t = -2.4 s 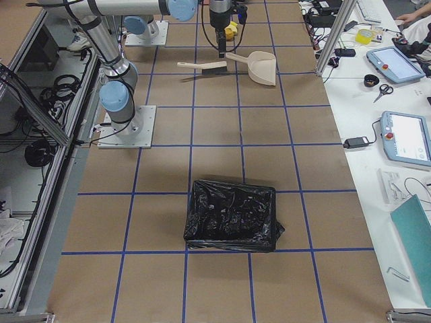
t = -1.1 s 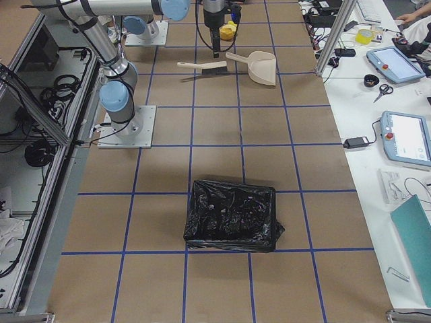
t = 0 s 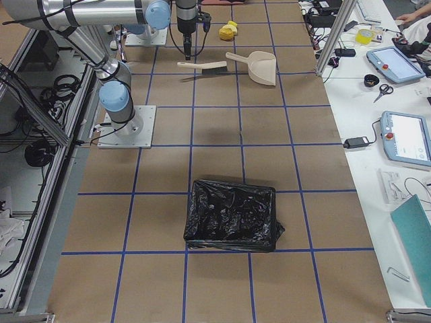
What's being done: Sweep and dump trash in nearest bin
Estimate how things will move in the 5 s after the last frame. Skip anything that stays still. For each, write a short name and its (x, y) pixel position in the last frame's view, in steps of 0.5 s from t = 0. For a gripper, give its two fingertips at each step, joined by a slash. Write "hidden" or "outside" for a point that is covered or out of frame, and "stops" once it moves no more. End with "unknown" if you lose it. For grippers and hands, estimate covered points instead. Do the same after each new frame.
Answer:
beige dustpan: (259, 66) (259, 66) (259, 66) (259, 66) (259, 66) (259, 66) (259, 66) (259, 66) (259, 66) (261, 60) (262, 51)
robot's left gripper: outside outside outside outside outside (256, 12)/(260, 19) (244, 38)/(246, 46) (238, 53)/(237, 62) (237, 59)/(236, 67) (237, 60)/(236, 63) (241, 42)/(239, 45)
robot's right gripper: (188, 47)/(188, 60) (185, 49)/(185, 61) (186, 52)/(186, 63) (183, 54)/(183, 65) (183, 56)/(182, 67) (184, 56)/(184, 67) (183, 55)/(183, 66) (184, 57)/(185, 68) (184, 60)/(186, 69) (184, 62)/(185, 70) (184, 65)/(185, 70)

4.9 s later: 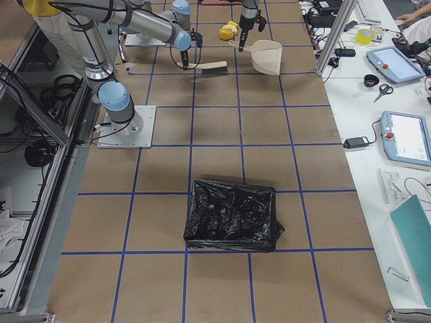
beige hand brush with black bristles: (207, 67) (208, 66) (209, 65) (214, 62) (222, 55) (230, 49) (237, 48) (245, 47) (251, 46) stops
beige dustpan: (263, 56) (256, 35) (249, 13) (243, 3) (238, 3) (232, 3) (232, 6) (232, 9) stops
robot's left gripper: (240, 48)/(239, 51) (240, 22)/(238, 24) outside outside outside outside outside outside stops
robot's right gripper: (184, 65)/(185, 70) (185, 66)/(186, 69) (186, 65)/(186, 68) (191, 59)/(192, 62) (197, 53)/(198, 56) (206, 47)/(206, 50) (214, 46)/(214, 50) (220, 45)/(220, 49) (226, 44)/(226, 48) stops

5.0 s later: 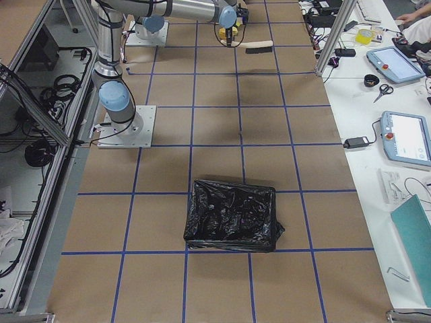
beige hand brush with black bristles: (253, 46) (250, 44) (244, 41) (234, 40) (229, 36) (228, 31) (227, 25) (226, 20) (224, 16) (223, 12) (224, 20)
yellow lumpy food piece: (226, 34) (226, 34) (226, 34) (226, 33) (225, 29) (224, 24) (223, 19) (222, 14) stops
golden bread piece: (231, 29) (231, 29) (231, 29) (231, 29) (231, 26) (230, 22) (230, 17) (229, 13) (229, 10) stops
yellow-green sponge: (235, 23) (235, 23) (235, 23) (235, 23) (236, 21) (236, 19) (237, 16) (238, 14) (238, 12) stops
robot's right gripper: (229, 44)/(229, 47) (229, 39)/(229, 42) (223, 38)/(223, 41) (212, 34)/(212, 37) (207, 33)/(206, 36) (206, 28)/(206, 31) (208, 20)/(208, 23) (206, 17)/(205, 20) (205, 11)/(205, 14) (204, 8)/(204, 11) (208, 8)/(208, 11)

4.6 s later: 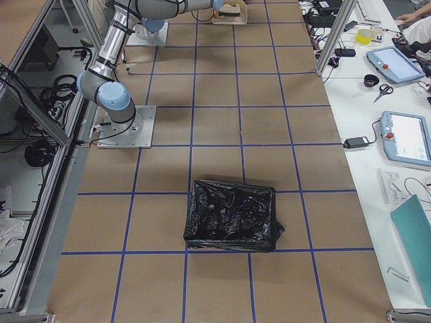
beige hand brush with black bristles: (223, 11) (224, 22) (225, 33) (225, 44) (217, 54) (210, 65) (206, 69) stops
robot's right gripper: (204, 7)/(203, 10) (210, 9)/(210, 12) (208, 22)/(208, 26) (203, 43)/(203, 46) (190, 54)/(190, 57) (186, 62)/(186, 65) (184, 63)/(184, 66) (181, 67)/(181, 70) (180, 67)/(180, 71) (181, 66)/(181, 69) (183, 63)/(183, 66)

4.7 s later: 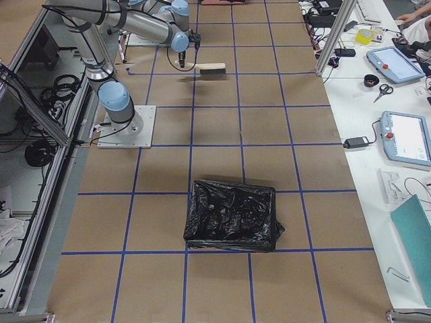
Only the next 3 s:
robot's right gripper: (183, 64)/(182, 68) (182, 64)/(182, 67) (181, 65)/(181, 68) (182, 64)/(182, 68) (184, 54)/(184, 66) (189, 42)/(189, 53) (201, 31)/(203, 42)

